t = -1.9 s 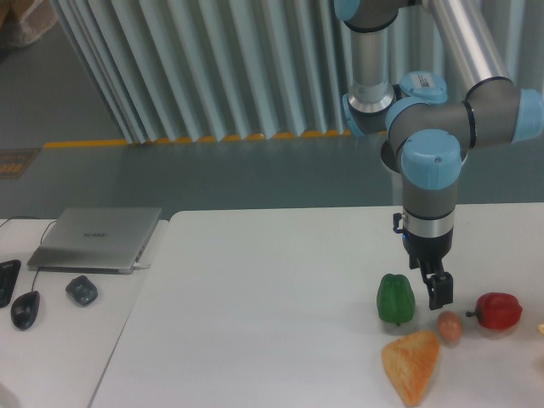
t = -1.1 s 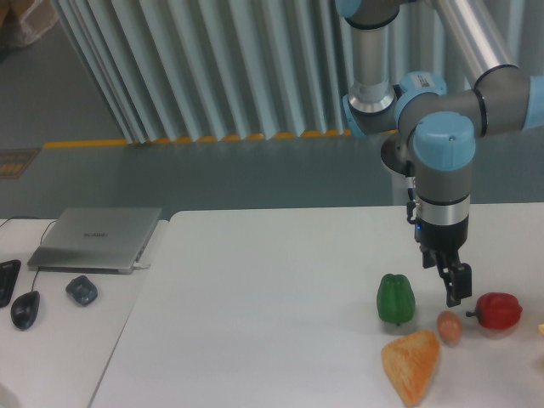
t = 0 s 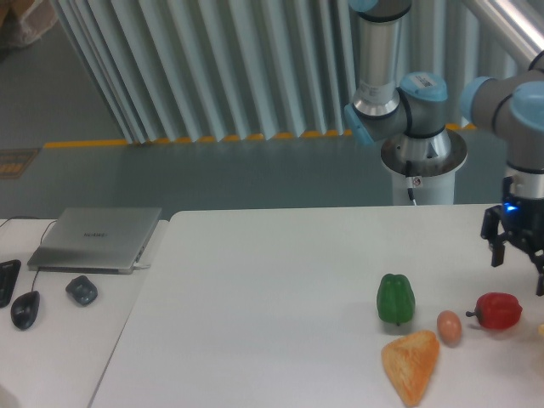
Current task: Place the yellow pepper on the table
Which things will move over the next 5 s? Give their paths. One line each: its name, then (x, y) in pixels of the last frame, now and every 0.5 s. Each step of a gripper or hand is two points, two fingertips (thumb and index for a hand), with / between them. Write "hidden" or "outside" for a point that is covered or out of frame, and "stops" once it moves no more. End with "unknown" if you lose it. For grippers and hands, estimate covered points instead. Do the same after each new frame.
gripper: (540, 291)/(497, 265) outside outside outside outside outside outside outside outside outside outside

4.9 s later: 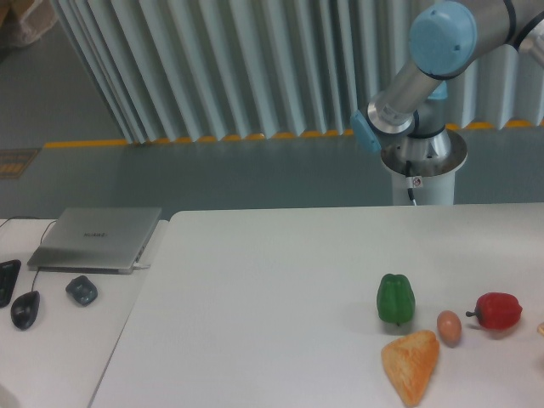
human hand with striped cuff: outside outside (11, 297)/(22, 282) (10, 299)/(18, 290) stops

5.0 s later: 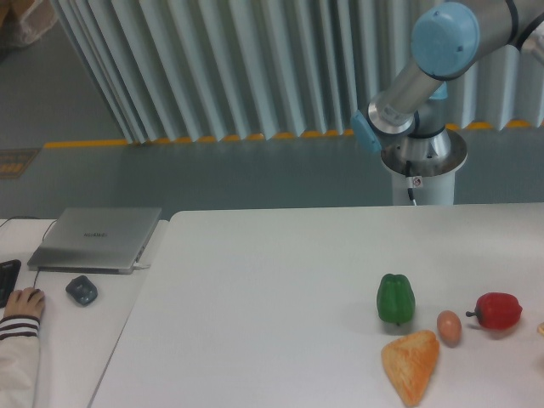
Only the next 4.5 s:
yellow bell pepper: hidden hidden hidden hidden (490, 314) (490, 333) (487, 350) (483, 353) stops
gripper: outside outside outside (541, 293)/(526, 273) (491, 313)/(473, 294) (485, 352)/(466, 332) (489, 361)/(471, 341) (498, 369)/(465, 334) (523, 320)/(491, 286) outside/(514, 257)

